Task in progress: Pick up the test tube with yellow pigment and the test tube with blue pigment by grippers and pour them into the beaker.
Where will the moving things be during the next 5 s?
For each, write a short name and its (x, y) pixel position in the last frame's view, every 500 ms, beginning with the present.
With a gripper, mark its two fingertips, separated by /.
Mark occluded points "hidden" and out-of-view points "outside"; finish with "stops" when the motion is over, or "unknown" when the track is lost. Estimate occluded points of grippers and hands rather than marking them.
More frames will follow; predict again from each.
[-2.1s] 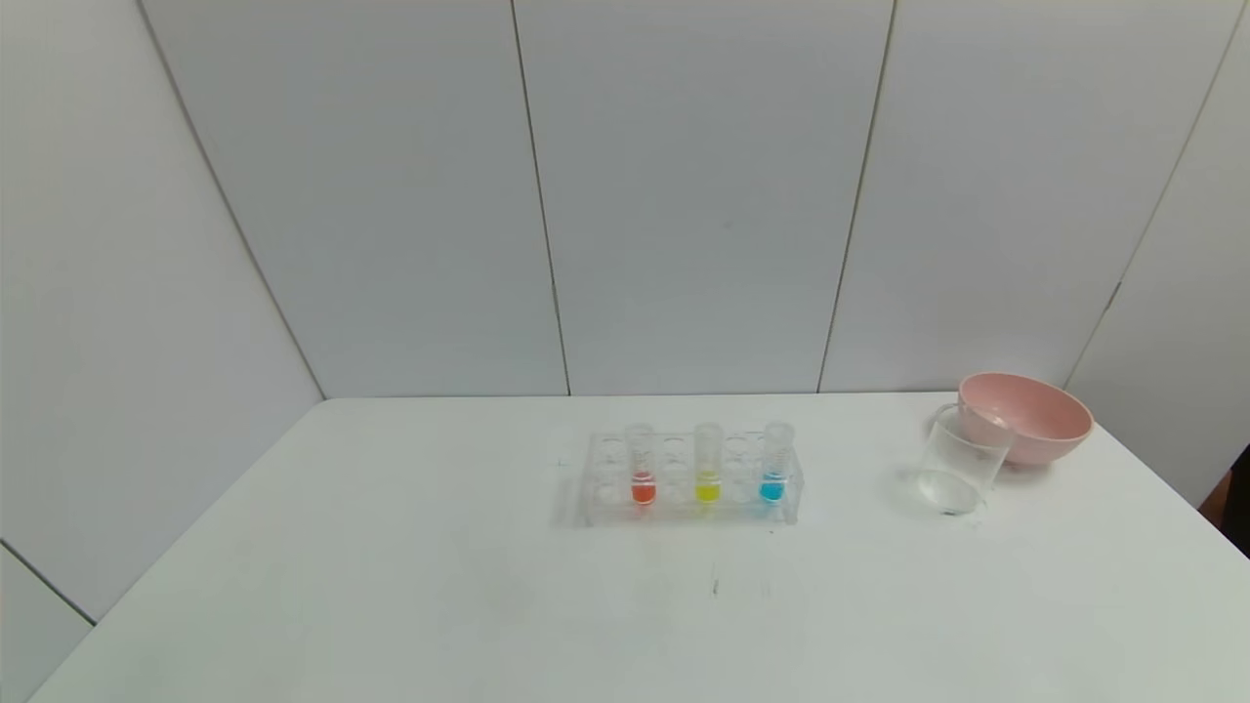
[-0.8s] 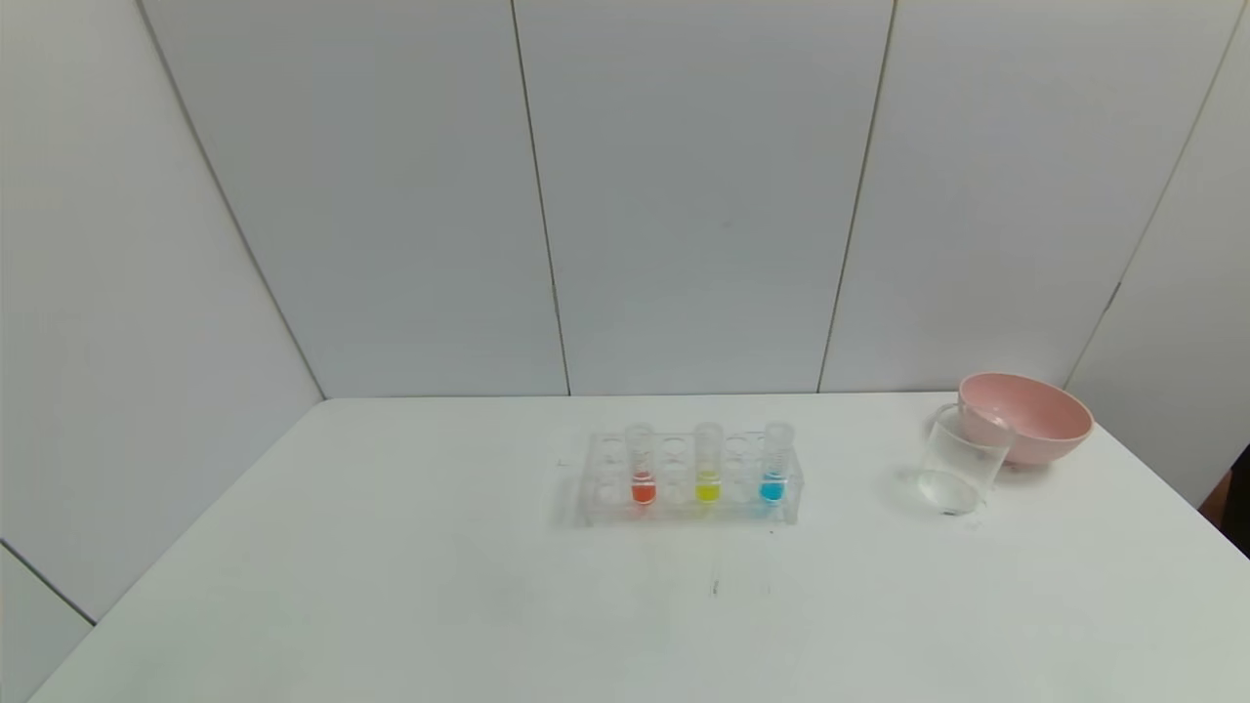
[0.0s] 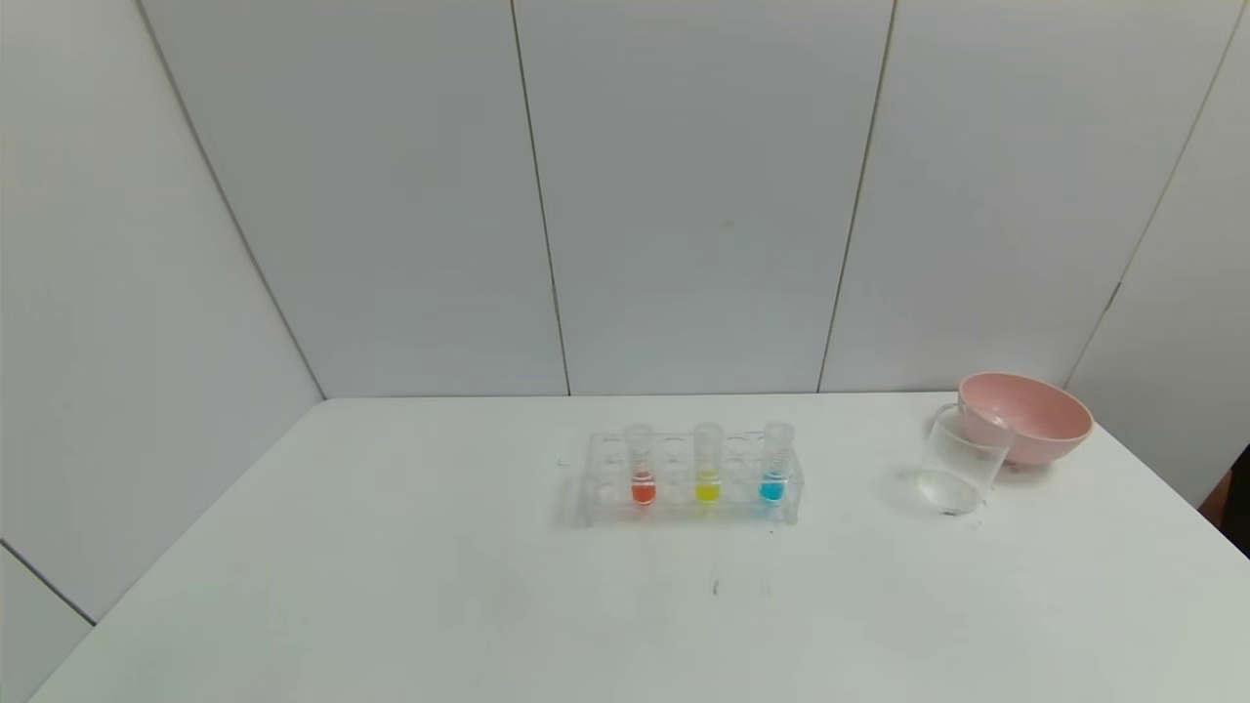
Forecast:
robot's right gripper: outside (1148, 501)/outside (941, 461)/(1059, 459) (745, 524)/(862, 510) (686, 556)/(800, 537) (677, 552)/(787, 534) (667, 539)/(773, 525) (673, 506)/(770, 496) (669, 488)/(761, 478) (673, 470)/(762, 461) (671, 453)/(758, 445)

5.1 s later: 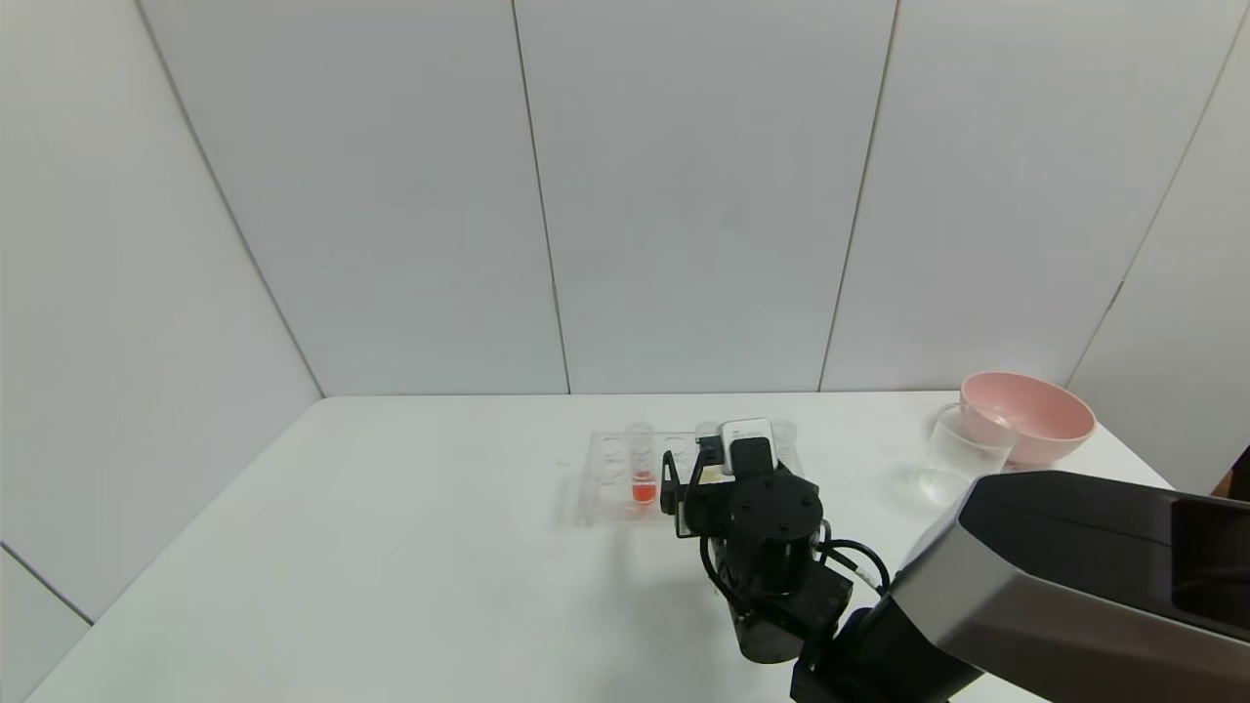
robot's right gripper: (670, 452)/(757, 444) (674, 439)/(758, 432) (679, 434)/(759, 429) (701, 432)/(755, 428) (714, 433)/(740, 431) (717, 432)/(742, 430) (722, 429)/(748, 427) (729, 408)/(756, 406) (732, 383)/(761, 380) (722, 381)/(751, 379) (712, 392)/(742, 388)

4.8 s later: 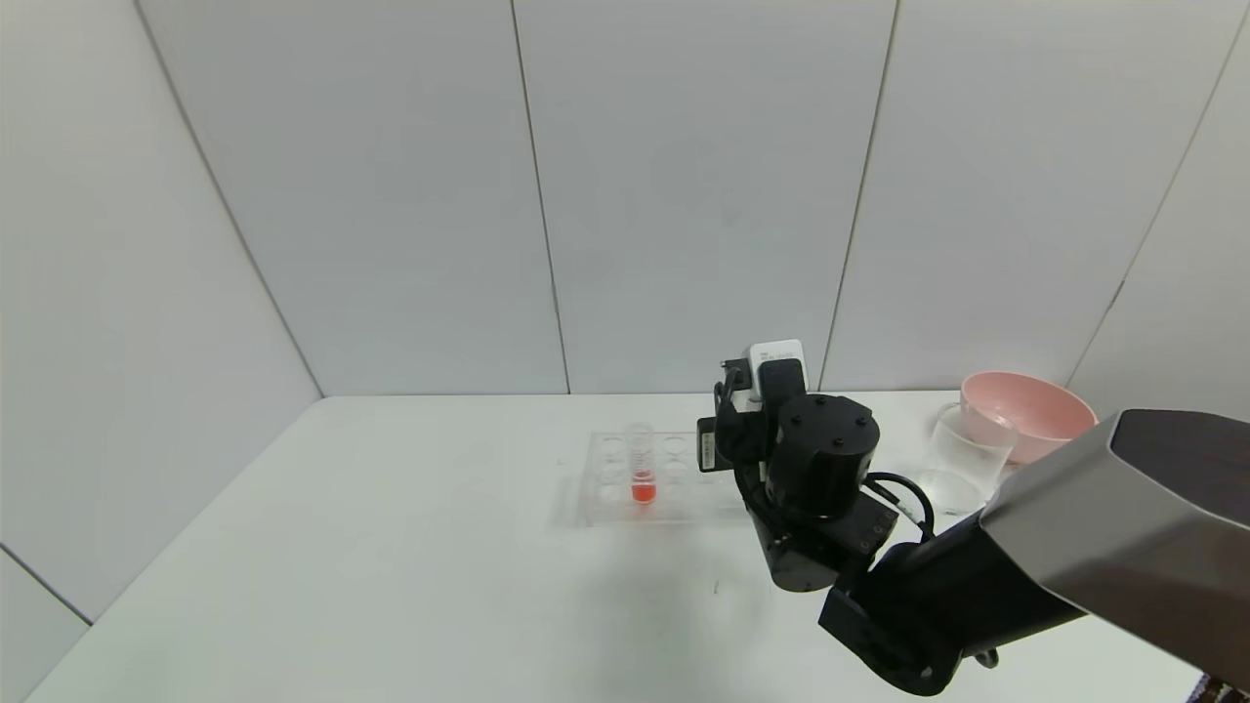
test tube with yellow pigment: hidden hidden hidden hidden hidden (873, 391) (1011, 401) (1095, 398) (1110, 414) (1101, 402) (1091, 389)
robot's right gripper: (718, 384)/(748, 381) (704, 407)/(733, 403) (702, 417)/(730, 413) (712, 386)/(743, 382) (747, 365)/(780, 359) (830, 375)/(860, 364) (976, 385)/(996, 372) (1055, 380)/(1076, 368) (1073, 405)/(1092, 392) (1089, 398)/(1105, 381) (1056, 390)/(1071, 370)

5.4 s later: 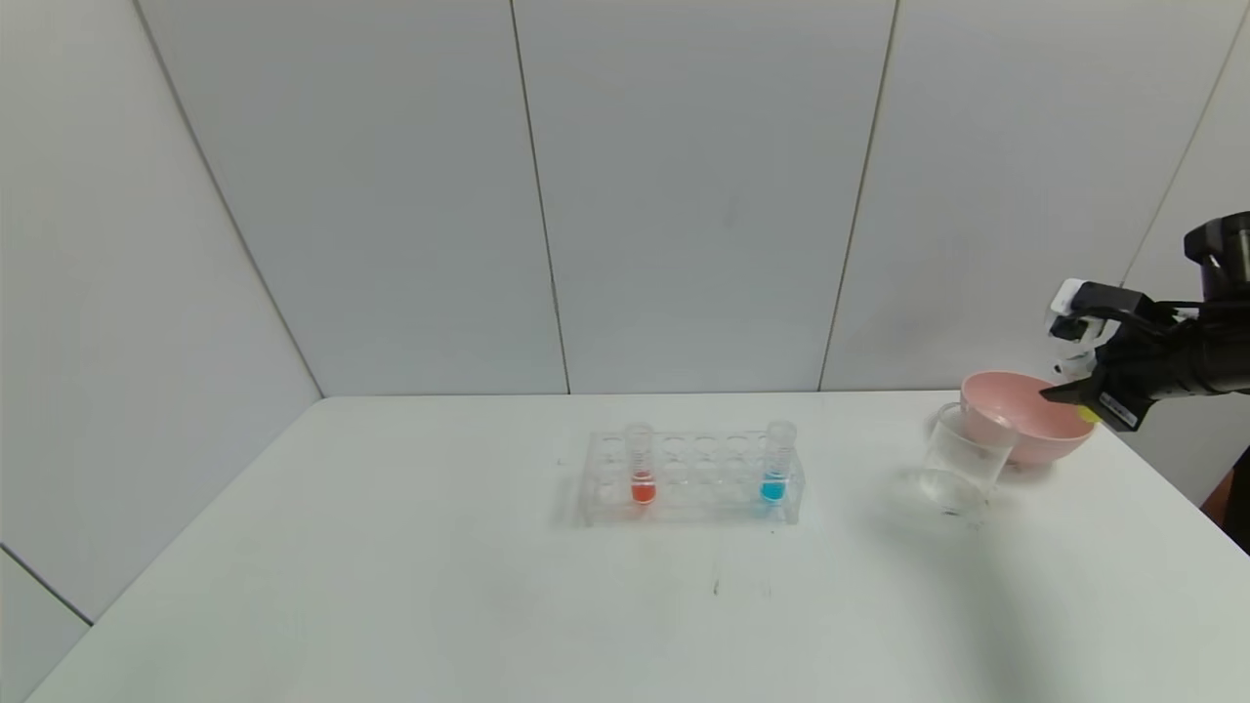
test tube with yellow pigment: (1084, 379) (1081, 363) (1078, 348) (1072, 348) (1066, 348) (1057, 355) (1047, 363) stops
robot's right gripper: (1047, 389)/(1060, 367) (1049, 384)/(1059, 361) (1058, 372)/(1064, 347) (1065, 369)/(1067, 343) (1064, 371)/(1064, 344) (1057, 384)/(1054, 358) (1055, 396)/(1049, 369) (1049, 401)/(1041, 374) (1051, 398)/(1041, 371) (1066, 385)/(1051, 359) (1058, 377)/(1043, 353)

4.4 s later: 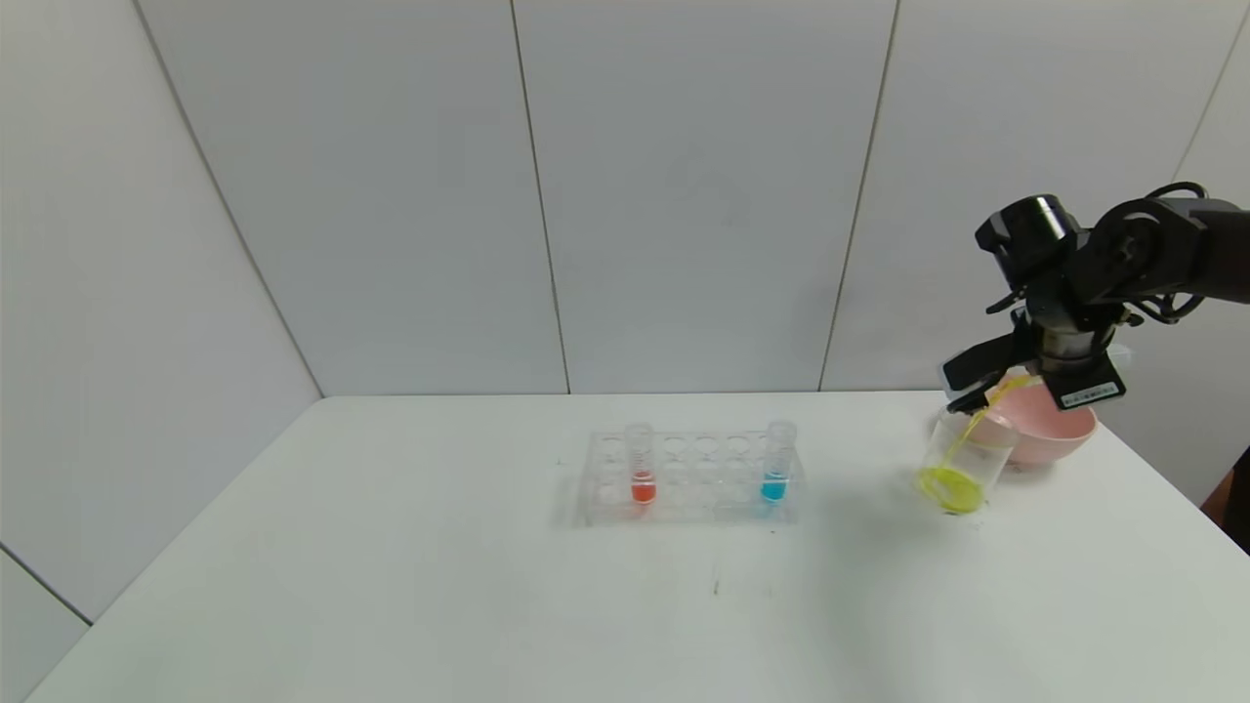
test tube with yellow pigment: (1049, 369) (1051, 366) (1053, 364) (1044, 346) (1033, 325) (1022, 309) (1059, 331) (1099, 349) (1091, 344) (1078, 349) (1060, 369)
robot's right gripper: (1063, 386)/(1050, 360) (1059, 377)/(1043, 353) (1067, 376)/(1052, 351) (1024, 376)/(1022, 349) (964, 348)/(972, 330) (981, 305)/(993, 293) (1022, 323)/(1038, 313) (1060, 340)/(1077, 332) (1072, 319)/(1093, 314) (1048, 336)/(1069, 332) (1028, 362)/(1048, 358)

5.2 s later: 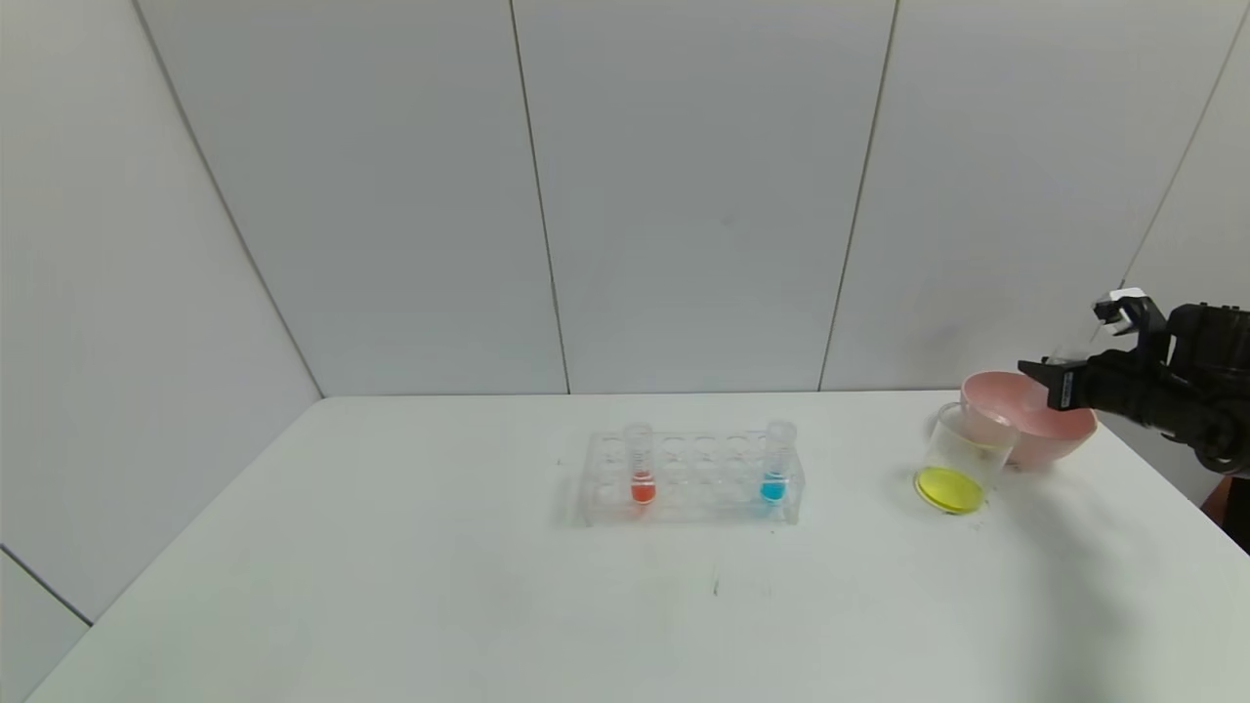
test tube with yellow pigment: (1053, 379) (1031, 399) hidden hidden hidden hidden hidden (1018, 418) stops
robot's right gripper: (1027, 362)/(1049, 359) (1014, 362)/(1061, 356) (1003, 333)/(1063, 327) (955, 333)/(1026, 327) (886, 367)/(971, 360) (841, 403)/(944, 403) (797, 466)/(905, 459) (754, 502)/(860, 493) (738, 486)/(835, 475) (733, 456)/(821, 447) (730, 435)/(812, 427)

